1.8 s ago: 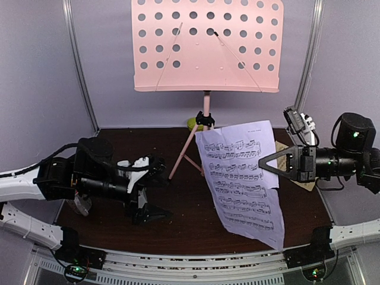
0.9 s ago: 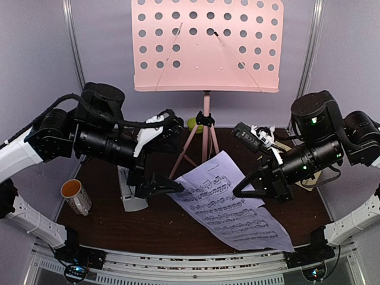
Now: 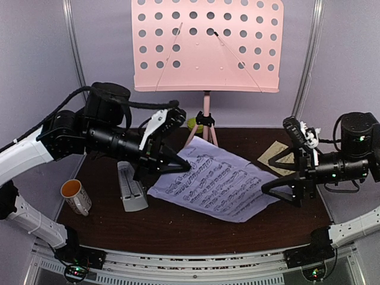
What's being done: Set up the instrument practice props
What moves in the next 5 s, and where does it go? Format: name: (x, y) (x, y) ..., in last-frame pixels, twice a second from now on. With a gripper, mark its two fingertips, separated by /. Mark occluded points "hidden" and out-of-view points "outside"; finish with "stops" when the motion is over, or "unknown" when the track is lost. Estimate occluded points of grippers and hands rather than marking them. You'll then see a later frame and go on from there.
lavender sheet music page: (217, 182) (218, 148) (224, 148) (213, 169) (205, 186) (200, 199) (193, 193) (196, 146) (203, 108) (209, 95) (238, 67)
robot's left gripper: (190, 167)/(190, 167) (174, 137)/(174, 137) (175, 134)/(174, 136) (143, 124)/(150, 151) (168, 154)/(165, 186) (182, 167)/(176, 193) (188, 189)/(188, 189) (166, 127)/(166, 127) (169, 90)/(169, 90) (170, 85)/(170, 85) (166, 71)/(171, 75)
robot's right gripper: (261, 189)/(268, 163) (277, 175)/(287, 158) (275, 158)/(275, 158) (253, 177)/(253, 177) (236, 195)/(236, 195) (231, 206)/(231, 206) (231, 209)/(232, 206) (272, 148)/(277, 135) (238, 129)/(247, 121) (243, 102)/(243, 102) (271, 73)/(271, 73)

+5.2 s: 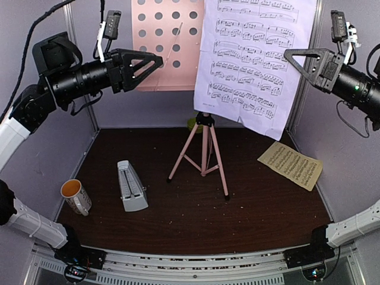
lavender sheet music page: (252, 53) (255, 31) (242, 28) (236, 27) (235, 27) (228, 26) (213, 26) (199, 25) (184, 24) (173, 27) (168, 32)
pink page holder wire: (169, 57) (169, 57) (169, 57) (169, 57) (170, 56) (172, 55) (174, 56) stops
robot's left gripper: (153, 57)/(163, 61) (149, 50)/(165, 55) (155, 46)/(171, 53) (166, 52)/(178, 57) (174, 53)/(175, 54) (172, 53)/(172, 53) (175, 53)/(176, 53) (179, 54)/(179, 54) stops
robot's right gripper: (285, 52)/(285, 52) (280, 28)/(280, 28) (271, 23)/(271, 23) (266, 21)/(266, 21) (265, 20)/(265, 20) (260, 22)/(260, 22) (247, 17)/(247, 17) (227, 18)/(227, 18) (211, 18)/(211, 18) (198, 23)/(198, 23) (195, 25)/(197, 25)

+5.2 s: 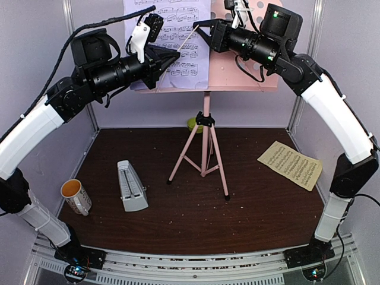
robot's left gripper: (179, 55)/(179, 55) (172, 51)/(181, 59) (152, 45)/(170, 61) (140, 68)/(159, 91) (165, 108)/(179, 138) (173, 119)/(187, 147) (174, 123)/(188, 149) (173, 125)/(187, 152) (173, 125)/(187, 152) (173, 126)/(186, 153) (171, 124)/(184, 150)
robot's right gripper: (195, 25)/(199, 25) (194, 22)/(209, 22) (205, 9)/(225, 11) (259, 19)/(278, 27) (290, 123)/(305, 128) (274, 152)/(289, 157) (270, 149)/(280, 152) (271, 162)/(278, 164) (274, 160)/(281, 160) (282, 159)/(289, 157) (279, 164)/(284, 162)

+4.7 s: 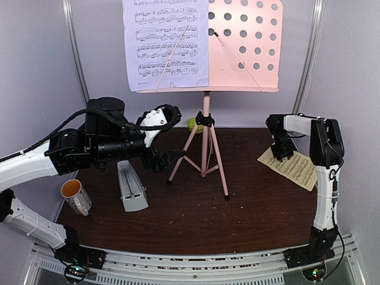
robot's left gripper: (172, 126)/(185, 153) (170, 123)/(183, 149) (169, 122)/(182, 148) (170, 122)/(183, 147) (172, 123)/(185, 149) (171, 123)/(184, 148) (169, 121)/(183, 147) (166, 118)/(179, 143) (163, 113)/(176, 137) (154, 103)/(168, 126) (147, 96)/(162, 120)
robot's right gripper: (283, 161)/(289, 159) (277, 166)/(280, 165) (277, 169)/(279, 168) (263, 174)/(266, 174) (252, 163)/(261, 161) (257, 167)/(269, 160) (255, 161)/(264, 155) (253, 163)/(262, 157) (253, 163)/(261, 157) (255, 165)/(261, 159) (258, 162)/(259, 161)

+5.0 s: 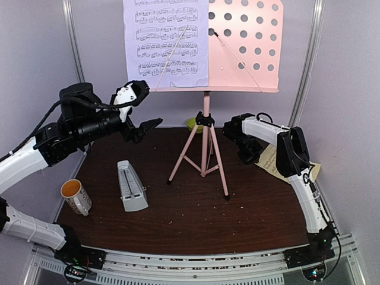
yellow sheet music page: (289, 167) (289, 167) (289, 167) (289, 167) (289, 167) (287, 169) (277, 174) (260, 179) stops
robot's left gripper: (146, 96)/(161, 120) (148, 97)/(163, 121) (153, 96)/(168, 119) (155, 97)/(169, 119) (150, 97)/(165, 118) (143, 97)/(159, 118) (141, 99)/(157, 120) (142, 100)/(158, 121) (142, 102)/(158, 123) (160, 138)/(170, 160) (219, 166)/(222, 189)
robot's right gripper: (259, 162)/(259, 161) (269, 154)/(278, 151) (289, 157)/(302, 157) (272, 153)/(281, 159) (265, 157)/(272, 163) (262, 160)/(268, 167) (244, 174)/(250, 180) (243, 168)/(251, 174) (276, 158)/(285, 167) (264, 161)/(274, 167) (248, 170)/(256, 174)

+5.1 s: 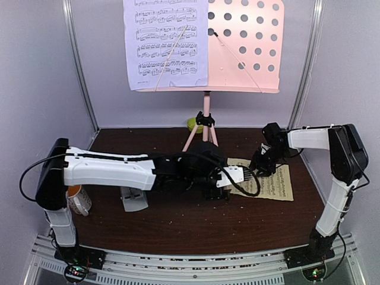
yellow sheet music page: (259, 179) (260, 181) (262, 184) (266, 189) (271, 189) (267, 187) (260, 184) (254, 181) (240, 172) (216, 170) (207, 165)
robot's left gripper: (226, 167)/(228, 190) (242, 177)/(240, 198) (241, 184)/(236, 202) (246, 186)/(242, 197) (253, 192)/(253, 192) (241, 168)/(241, 168) (227, 166)/(227, 166) (211, 169)/(211, 169) (204, 176)/(204, 176) (201, 174)/(201, 174) (190, 161)/(190, 161)
robot's right gripper: (248, 171)/(256, 175) (252, 179)/(258, 181) (257, 186)/(263, 188) (259, 192)/(265, 194) (261, 175)/(269, 178) (269, 131)/(281, 139) (274, 122)/(287, 133) (271, 132)/(282, 143) (271, 136)/(281, 147) stops

